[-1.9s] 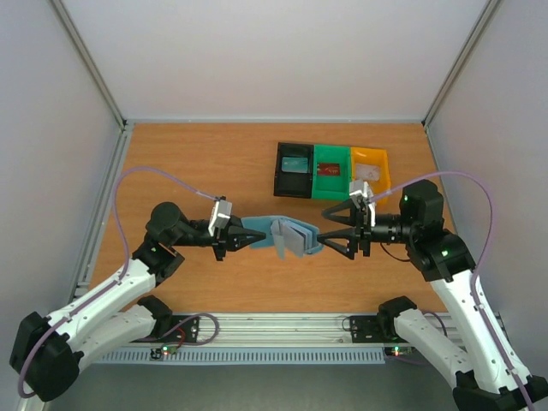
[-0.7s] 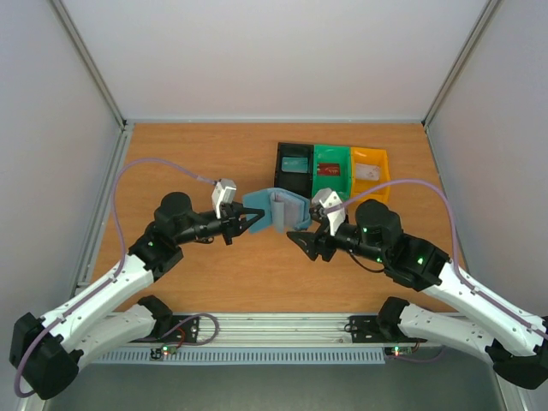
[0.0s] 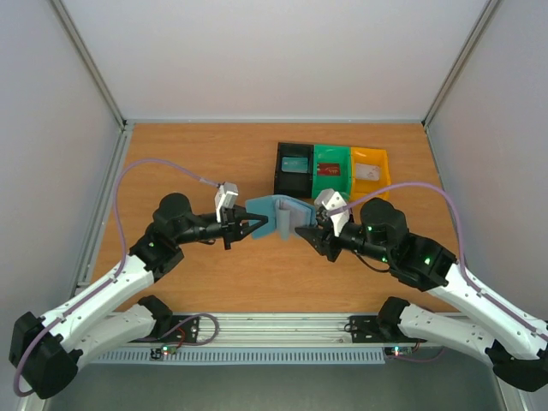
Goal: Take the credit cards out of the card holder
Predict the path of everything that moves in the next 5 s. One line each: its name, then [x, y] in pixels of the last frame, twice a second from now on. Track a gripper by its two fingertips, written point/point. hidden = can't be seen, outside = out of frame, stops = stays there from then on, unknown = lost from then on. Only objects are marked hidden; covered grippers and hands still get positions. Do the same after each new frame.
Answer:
blue card holder: [281, 216] [282, 217] [283, 218] [283, 218] [283, 219] [280, 219] [277, 224] [273, 229] [272, 232] [292, 220] [291, 208]
red VIP credit card: hidden hidden hidden [298, 218] [297, 218] [292, 219] [288, 225] [284, 230] [285, 234] hidden hidden
robot's left gripper: [266, 217]/[266, 218] [267, 220]/[267, 220] [267, 221]/[268, 222] [268, 223]/[268, 223] [269, 225]/[269, 225] [269, 219]/[270, 224] [264, 206]/[273, 226] [267, 219]/[267, 220] [267, 225]/[267, 226] [248, 204]/[257, 213] [268, 222]/[272, 233]
robot's right gripper: [298, 230]/[305, 214] [308, 229]/[315, 211] [311, 225]/[318, 208] [311, 223]/[318, 206] [300, 221]/[307, 204] [292, 217]/[293, 213] [278, 220]/[280, 215] [291, 231]/[293, 223] [287, 236]/[289, 224] [316, 210]/[319, 207] [295, 209]/[297, 206]

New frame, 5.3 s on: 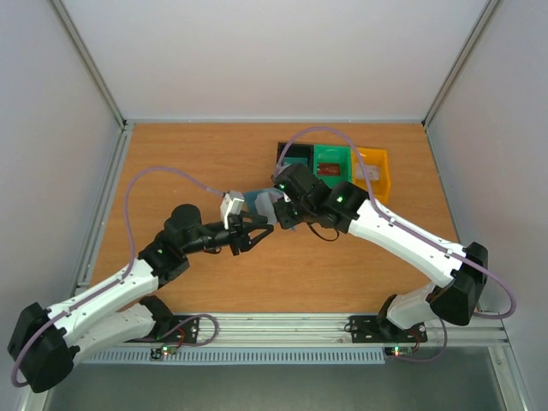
blue card holder: [271, 208] [267, 217] [266, 212] [263, 210] [260, 208] [259, 211] [258, 211] [258, 213] [259, 216] [260, 218] [262, 220]
robot's left gripper: [267, 219]/[272, 227] [252, 220]/[258, 225] [251, 218]/[255, 226] [259, 216]/[262, 225] [261, 211]/[265, 218] [256, 208]/[260, 215] [254, 209]/[259, 215] [258, 216]/[258, 217] [259, 219]/[259, 221] stops
robot's right gripper: [280, 208]/[283, 206] [270, 220]/[271, 216] [278, 214]/[280, 211] [288, 198]/[291, 196] [266, 205]/[268, 202] [268, 214]/[269, 210] [268, 212]/[270, 209] [269, 216]/[270, 213] [269, 219]/[270, 215] [271, 222]/[272, 216] [278, 225]/[279, 216]

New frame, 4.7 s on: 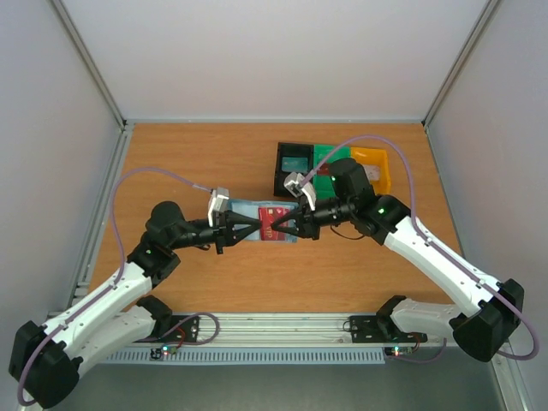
blue card holder: [262, 221] [263, 221] [264, 223] [268, 226] [279, 233] [289, 240] [291, 251] [292, 255] stops
red VIP credit card: [272, 223] [270, 224] [269, 226] [265, 224] [255, 217] [246, 209] [247, 210] [251, 213] [256, 218] [269, 256] [263, 265]
robot's left gripper: [260, 223]/[260, 223] [257, 223]/[257, 223] [255, 225]/[255, 225] [257, 226]/[258, 233] [262, 231]/[262, 231] [241, 214]/[241, 214] [240, 213]/[240, 213] [248, 216]/[248, 216] [251, 223]/[251, 224] [249, 234]/[249, 255] [255, 264]/[254, 270]
robot's right gripper: [273, 227]/[273, 220] [283, 222]/[283, 216] [288, 222]/[289, 219] [287, 223]/[287, 220] [286, 223]/[286, 220] [304, 230]/[305, 229] [303, 250]/[311, 249] [276, 235]/[282, 210] [259, 227]/[260, 226] [282, 267]/[281, 266] [273, 271]/[273, 270]

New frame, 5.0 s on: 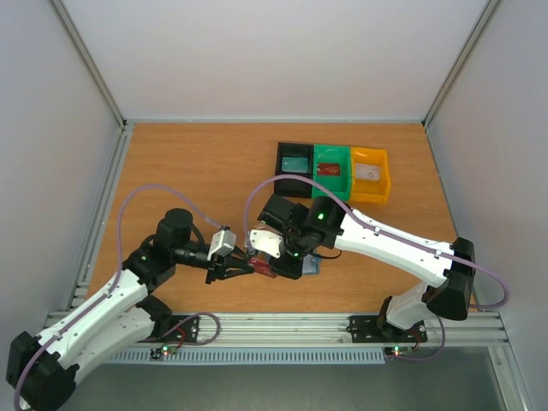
red VIP credit card: [263, 266] [265, 256] [250, 230] [220, 196] [215, 190] [221, 187] [268, 180] [314, 173] [329, 171] stops
robot's left gripper: [255, 264]/[254, 271] [256, 265]/[256, 265] [240, 210]/[240, 210] [208, 197]/[208, 197] [203, 192]/[203, 192] [203, 192]/[203, 192] [204, 197]/[203, 192] [188, 231]/[193, 205] [169, 230]/[184, 209] stops
robot's right gripper: [273, 271]/[273, 270] [275, 271]/[274, 270] [280, 224]/[281, 198] [232, 205]/[227, 190] [223, 206]/[214, 194] [217, 193]/[214, 187] [216, 192]/[215, 192] [294, 151]/[294, 151] [329, 153]/[329, 153] [330, 157]/[330, 157] [328, 159]/[327, 156]

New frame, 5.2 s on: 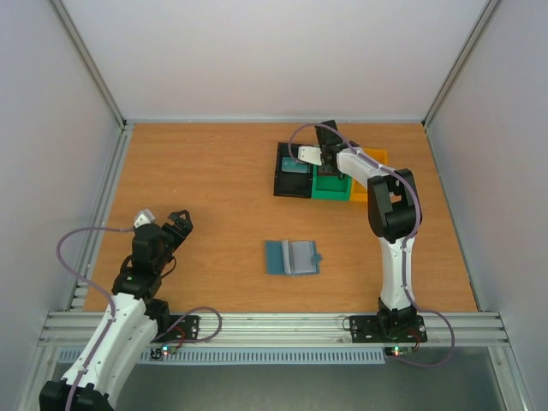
blue card holder: [292, 258] [292, 258] [292, 258] [291, 258] [288, 258] [286, 256] [290, 240] [290, 228] [290, 227] [290, 225] [292, 223]
robot's left gripper: [169, 233]/[186, 212] [170, 233]/[187, 213] [197, 222]/[217, 214] [255, 250]/[275, 253] [262, 252]/[284, 251] [274, 253]/[278, 253] [279, 238]/[279, 239] [276, 224]/[276, 224] [276, 223]/[276, 224] [276, 219]/[277, 220] [276, 218]/[276, 218]
robot's right gripper: [329, 161]/[327, 156] [332, 170]/[328, 154] [330, 140]/[344, 122] [314, 242]/[327, 234] [306, 258]/[316, 251] [299, 258]/[311, 251] [306, 234]/[322, 220] [317, 232]/[329, 207] [308, 228]/[317, 208] [287, 236]/[290, 221] [305, 245]/[310, 218]

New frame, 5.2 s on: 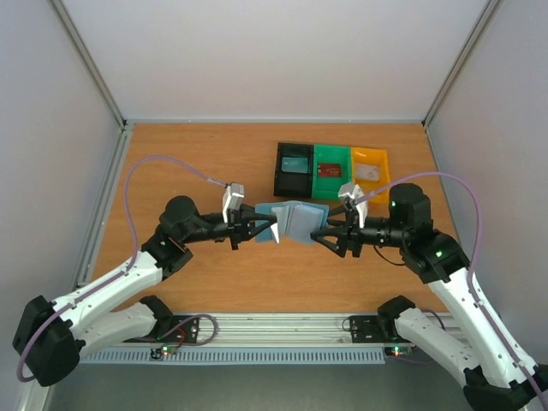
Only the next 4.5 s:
robot's right gripper: [313, 238]/[319, 214] [320, 226]/[324, 213] [315, 229]/[319, 213] [303, 234]/[306, 217] [310, 244]/[314, 221] [312, 239]/[315, 226] [307, 226]/[309, 218] [300, 225]/[303, 213] [296, 222]/[297, 219] [314, 214]/[316, 211]

